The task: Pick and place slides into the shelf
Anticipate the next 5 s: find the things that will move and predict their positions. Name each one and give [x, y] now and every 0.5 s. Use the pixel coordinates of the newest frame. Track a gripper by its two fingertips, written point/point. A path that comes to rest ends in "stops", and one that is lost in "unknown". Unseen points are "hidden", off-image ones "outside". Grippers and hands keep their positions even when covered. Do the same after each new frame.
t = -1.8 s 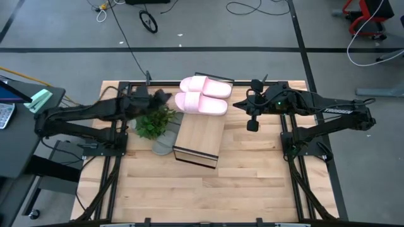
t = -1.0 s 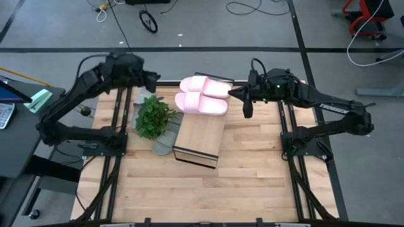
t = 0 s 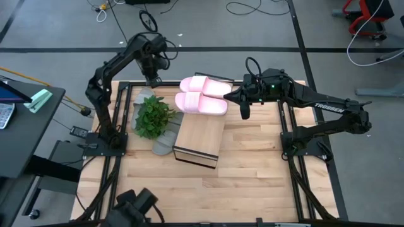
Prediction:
robot's left gripper: [152, 81]/[152, 81] [145, 77]/[145, 77] [146, 83]/[147, 84] [140, 98]/[143, 100] [145, 97]/[148, 101] [149, 91]/[151, 96] [147, 93]/[151, 96] [148, 97]/[151, 100] [148, 97]/[150, 99] [146, 98]/[146, 98] [146, 90]/[146, 91]

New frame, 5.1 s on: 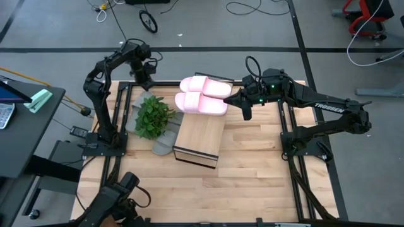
robot's left gripper: [147, 91]/[148, 91] [143, 98]/[148, 101] [145, 100]/[148, 105] [150, 96]/[153, 100] [147, 101]/[150, 105] [146, 99]/[148, 103] [145, 98]/[148, 102] [148, 101]/[151, 104] [149, 104]/[149, 104] [152, 90]/[152, 90] [145, 87]/[148, 89]

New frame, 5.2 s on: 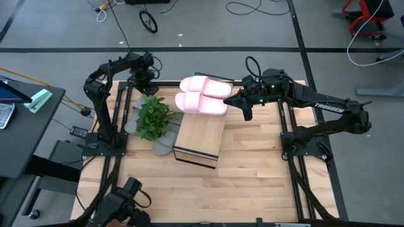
gray slide sandal: [137, 113] [136, 113] [135, 112] [138, 98] [141, 83] [150, 74] [170, 83] [183, 93] stops
robot's left gripper: [143, 93]/[148, 96] [146, 97]/[152, 100] [149, 95]/[149, 95] [148, 80]/[149, 80] [145, 61]/[145, 61] [153, 49]/[153, 49] [183, 68]/[183, 69] [192, 77]/[193, 78] stops
robot's right gripper: [223, 102]/[223, 102] [223, 100]/[223, 100] [223, 98]/[223, 98] [223, 98]/[223, 98] [223, 98]/[223, 98] [227, 90]/[227, 90] [228, 85]/[228, 83] [218, 89]/[218, 87] [202, 92]/[203, 90] [203, 86]/[205, 83] [202, 87]/[205, 84]

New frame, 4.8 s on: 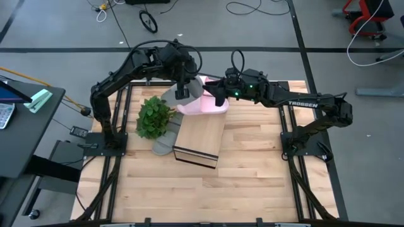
gray slide sandal: [182, 91] [182, 91] [182, 91] [181, 92] [180, 93] [181, 94] [181, 89] [193, 79] [213, 84] [216, 104] [211, 121]
robot's left gripper: [195, 78]/[195, 79] [194, 78]/[194, 79] [194, 78]/[194, 79] [193, 78]/[193, 79] [192, 79]/[192, 79] [193, 79]/[193, 79] [191, 71]/[191, 76] [172, 39]/[177, 49] [160, 31]/[166, 38] [166, 35]/[171, 40] [172, 47]/[176, 51]
robot's right gripper: [203, 86]/[205, 83] [202, 88]/[204, 85] [201, 90]/[203, 86] [202, 89]/[204, 84] [196, 92]/[199, 86] [196, 89]/[199, 84] [198, 83]/[198, 82] [206, 67]/[206, 67] [242, 83]/[242, 83] [239, 108]/[239, 109] [234, 124]/[234, 124]

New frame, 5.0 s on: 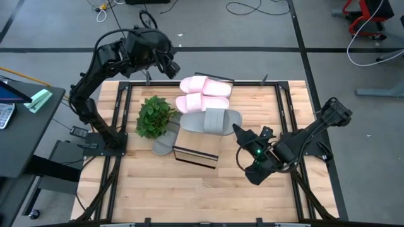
gray slide sandal: [211, 121] [203, 129] [198, 132] [197, 136] [196, 140] [196, 142] [197, 144] stops
robot's left gripper: [172, 47]/[176, 51] [176, 63]/[179, 68] [175, 70]/[178, 73] [175, 70]/[177, 73] [175, 69]/[177, 73] [177, 67]/[179, 71] [176, 64]/[178, 67] [176, 63]/[178, 67] [176, 63]/[178, 67] [166, 74]/[169, 79] [173, 98]/[175, 103]
robot's right gripper: [234, 124]/[234, 124] [224, 133]/[224, 133] [220, 136]/[221, 136] [218, 138]/[218, 139] [217, 142]/[218, 142] [219, 146]/[220, 146] [220, 148]/[221, 148] [219, 151]/[223, 151] [224, 147]/[229, 147] [236, 136]/[241, 136] [244, 131]/[249, 130]

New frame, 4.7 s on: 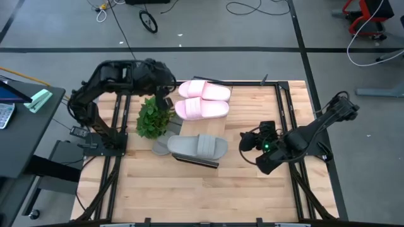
robot's left gripper: [169, 83]/[171, 88] [178, 107]/[180, 111] [159, 128]/[160, 130] [156, 150]/[156, 153] [157, 154]/[156, 161] [155, 150]/[153, 160] [161, 151]/[158, 160] [161, 150]/[159, 160] [161, 149]/[160, 158] [160, 152]/[160, 155] [156, 156]/[156, 157]

